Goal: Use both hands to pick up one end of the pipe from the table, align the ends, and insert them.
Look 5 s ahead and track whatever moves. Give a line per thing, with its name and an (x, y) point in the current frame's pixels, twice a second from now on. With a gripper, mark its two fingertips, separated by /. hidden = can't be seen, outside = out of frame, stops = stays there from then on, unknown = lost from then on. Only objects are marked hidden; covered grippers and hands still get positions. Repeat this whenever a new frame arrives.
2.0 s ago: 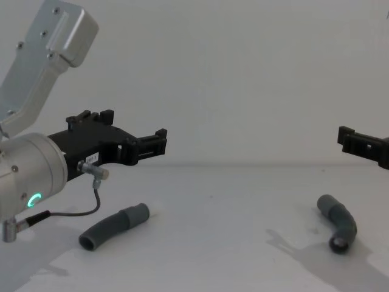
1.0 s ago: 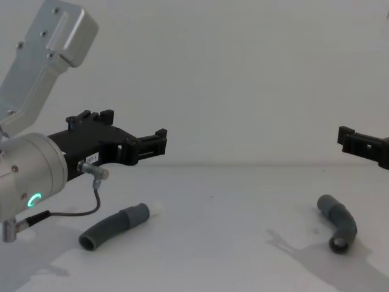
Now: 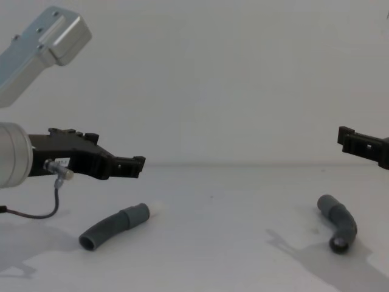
robot's left gripper: (95, 138)/(139, 161) (92, 151)/(132, 174) (94, 167)/(132, 189) (99, 173)/(136, 194) (101, 188)/(137, 208) (103, 195)/(139, 214) (107, 201)/(143, 219) (113, 206)/(141, 220) (120, 210)/(133, 217) stops
robot's right gripper: (345, 139)/outside (345, 139)/outside (345, 139)/outside (345, 139)/outside (345, 139)/outside (345, 139)/outside (345, 139)/outside (345, 139)/outside (345, 139)/outside (339, 140)/outside (336, 160)/outside

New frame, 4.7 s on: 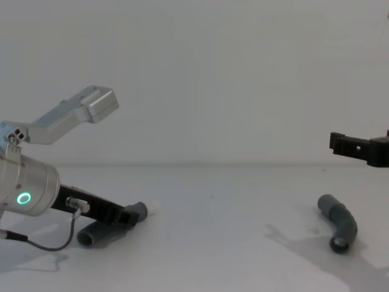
gray hose with white connector: (115, 223) (115, 223) (115, 223) (115, 223) (115, 223) (115, 223) (115, 223) (115, 223) (115, 223) (115, 223) (124, 216)
gray hose with wide socket: (342, 221) (342, 221) (342, 221) (342, 221) (342, 221) (342, 221) (339, 222) (335, 222) (331, 223) (330, 223) (331, 207)
robot's left gripper: (120, 211)/(133, 217) (120, 211)/(133, 217) (120, 211)/(133, 217) (120, 211)/(133, 217) (120, 211)/(133, 217) (120, 211)/(133, 217) (120, 211)/(133, 217) (120, 211)/(133, 217) (120, 211)/(133, 217) (120, 211)/(133, 217) (128, 207)/(140, 214)
robot's right gripper: (337, 145)/outside (333, 171)/(387, 167) (330, 198)/(383, 189) (328, 211)/(379, 201) (323, 219)/(373, 209) (316, 222)/(366, 214) (313, 224)/(363, 217) (313, 225)/(358, 219) (323, 224)/(347, 221) (328, 223)/(342, 221) (330, 210)/(343, 208)

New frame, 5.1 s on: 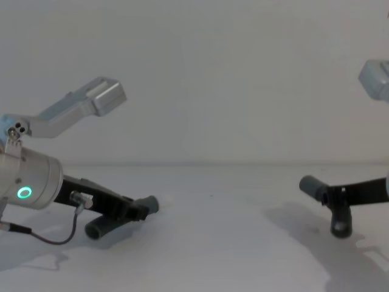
gray hose with white connector: (126, 215) (145, 192) (145, 183) (141, 179) (141, 179) (143, 181) (142, 183) (140, 186) (141, 189) (142, 193) (143, 197)
gray hose with wide socket: (331, 203) (329, 170) (326, 166) (323, 178) (321, 200) (318, 219) (314, 220) (311, 221) (304, 218) (295, 214) (287, 214)
robot's left gripper: (132, 203)/(144, 210) (151, 182)/(162, 191) (154, 170)/(162, 181) (151, 167)/(157, 179) (152, 167)/(158, 180) (156, 168)/(160, 182) (154, 170)/(157, 184) (153, 172)/(155, 186) (153, 176)/(155, 190) (155, 180)/(156, 194) (156, 184)/(157, 198)
robot's right gripper: (330, 204)/(344, 202) (326, 170)/(339, 167) (321, 163)/(332, 159) (317, 178)/(325, 172) (313, 203)/(318, 195) (309, 220)/(311, 211) (304, 221)/(307, 212) (300, 222)/(303, 213) (293, 219)/(296, 210) (285, 214)/(288, 206) (276, 214)/(280, 206)

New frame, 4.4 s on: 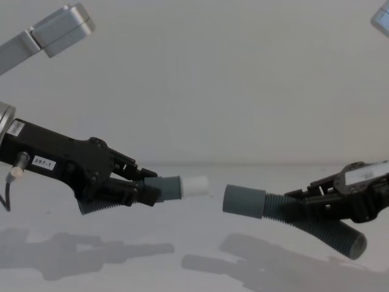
gray hose with white connector: (142, 192) (143, 196) (143, 199) (142, 201) (141, 203) (141, 204) (143, 205) (146, 207) (148, 207) (150, 207) (153, 209)
gray hose with wide socket: (297, 214) (289, 214) (281, 213) (278, 213) (275, 213) (275, 213) (277, 214) (280, 214) (284, 218) (287, 222) (288, 221)
robot's left gripper: (154, 179)/(156, 193) (156, 183)/(157, 197) (156, 187)/(157, 201) (155, 190)/(156, 205) (154, 192)/(155, 206) (154, 192)/(155, 206) (158, 194)/(160, 209) (159, 195)/(161, 209) (160, 195)/(161, 210) (163, 194)/(164, 209) (166, 197)/(167, 212)
robot's right gripper: (286, 215)/(290, 207) (278, 214)/(281, 206) (271, 216)/(274, 208) (266, 216)/(270, 208) (264, 214)/(268, 206) (265, 215)/(269, 207) (265, 215)/(269, 207) (269, 215)/(273, 208) (277, 218)/(281, 211) (279, 223)/(283, 215) (279, 223)/(283, 215)

